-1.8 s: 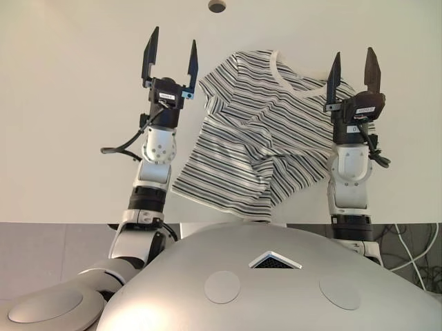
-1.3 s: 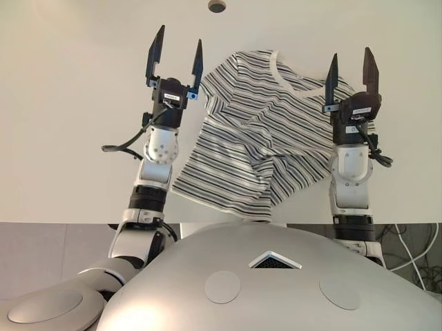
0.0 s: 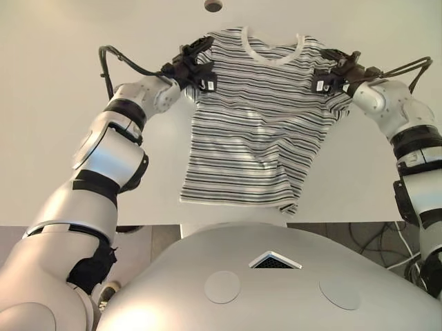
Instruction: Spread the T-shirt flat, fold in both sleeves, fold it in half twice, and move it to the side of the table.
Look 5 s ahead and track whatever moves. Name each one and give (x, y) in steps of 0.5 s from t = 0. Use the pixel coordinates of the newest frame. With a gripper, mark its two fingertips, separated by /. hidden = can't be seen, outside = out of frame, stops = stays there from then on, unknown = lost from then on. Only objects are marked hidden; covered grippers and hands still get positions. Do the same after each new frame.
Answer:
striped T-shirt: (257, 115) (252, 111) (248, 109) (246, 114) (245, 120) (245, 123) stops
left gripper: (212, 38)/(211, 42) (195, 37)/(199, 55) (200, 73)/(206, 98) (222, 142)/(222, 164) (215, 148)/(218, 173) (175, 66)/(199, 108) (145, 64)/(168, 77) (148, 78)/(164, 81) (153, 80)/(159, 82) (164, 69)/(167, 70) (194, 67)/(199, 71)
right gripper: (321, 54)/(320, 50) (312, 21)/(328, 19) (300, 70)/(318, 61) (295, 174)/(298, 155) (305, 173)/(309, 153) (331, 120)/(348, 99) (382, 49)/(415, 31) (386, 46)/(421, 29) (383, 50)/(417, 33) (373, 53)/(406, 35) (364, 68)/(393, 52)

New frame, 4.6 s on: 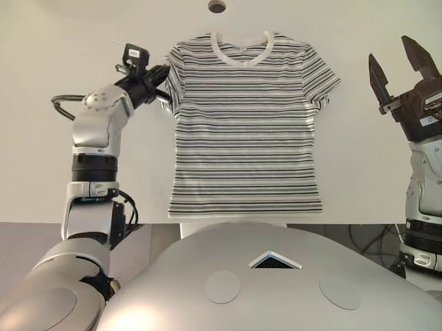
left gripper: (166, 66)/(170, 67) (201, 68)/(207, 72) (235, 70)/(243, 77) (216, 52)/(225, 59) (196, 35)/(208, 42) (179, 19)/(192, 26) (182, 19)/(195, 28) (185, 20)/(198, 29) (179, 79)/(189, 91) (170, 177)/(170, 187) (177, 203)/(174, 213)
right gripper: (370, 54)/(403, 36) (362, 71)/(390, 57) (354, 88)/(377, 77) (345, 89)/(361, 78) (337, 91)/(345, 79) (329, 90)/(330, 79) (303, 86)/(306, 76) (277, 82)/(281, 74) (297, 117)/(303, 109) (335, 184)/(337, 173) (328, 210)/(327, 197)

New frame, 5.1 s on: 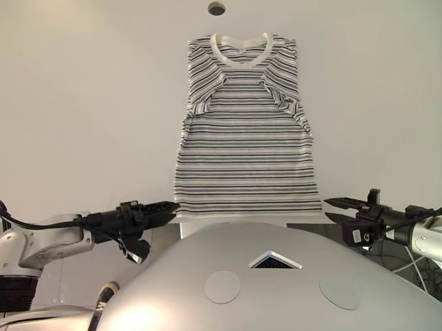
striped T-shirt: (245, 128) (245, 128) (245, 128) (247, 129) (247, 141) (251, 103) (248, 89) (271, 100) (294, 111) (300, 120) (280, 125)
left gripper: (180, 205)/(176, 215) (182, 205)/(180, 211) (185, 204)/(184, 208) (192, 179)/(186, 188) (171, 197)/(166, 205) (173, 65)/(173, 72) (176, 51)/(182, 61) (166, 31)/(184, 41) (155, 12)/(186, 22) (156, 24)/(188, 35) (173, 84)/(190, 98)
right gripper: (325, 213)/(324, 201) (319, 210)/(317, 201) (313, 207)/(310, 202) (318, 210)/(313, 203) (336, 192)/(329, 183) (327, 70)/(327, 63) (303, 49)/(307, 39) (315, 77)/(319, 67) (327, 105)/(331, 96) (328, 133)/(331, 123) (313, 162)/(314, 149)

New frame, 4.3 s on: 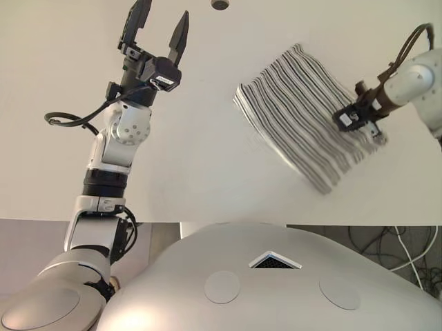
striped T-shirt: (308, 118) (288, 123) (268, 128) (252, 131) (252, 130) (252, 130) (252, 130) (252, 132) (250, 141) (249, 144) (250, 128)
left gripper: (149, 0)/(187, 10) (166, 60)/(189, 73) (183, 120)/(192, 135) (201, 169)/(197, 185) (217, 169)/(211, 186) (218, 168)/(212, 180) (219, 166)/(213, 174) (219, 171)/(213, 178) (220, 174)/(212, 181) (215, 145)/(207, 155) (206, 102)/(207, 116)
right gripper: (334, 121)/(338, 112) (319, 150)/(321, 139) (304, 179)/(304, 165) (290, 201)/(288, 184) (286, 193)/(281, 175) (286, 191)/(282, 173) (286, 188)/(283, 171) (285, 185)/(282, 175) (299, 184)/(295, 176) (303, 159)/(299, 151) (293, 106)/(293, 96)

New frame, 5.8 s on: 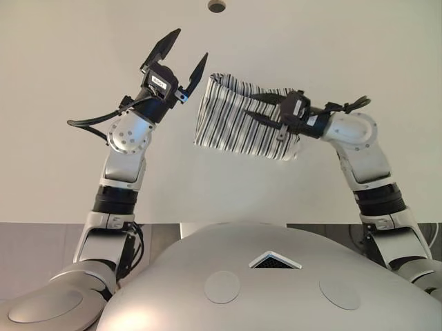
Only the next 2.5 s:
striped T-shirt: (251, 118) (272, 88) (390, 81) stops
left gripper: (180, 28)/(207, 52) (175, 32)/(205, 57) (144, 17)/(183, 39) (111, 3)/(155, 13) (127, 17)/(168, 24) (144, 29)/(182, 36)
right gripper: (244, 111)/(250, 96) (268, 91)/(274, 80) (386, 90)/(387, 77) (332, 15)/(352, 13) (298, 28)/(328, 20) (281, 50)/(316, 35)

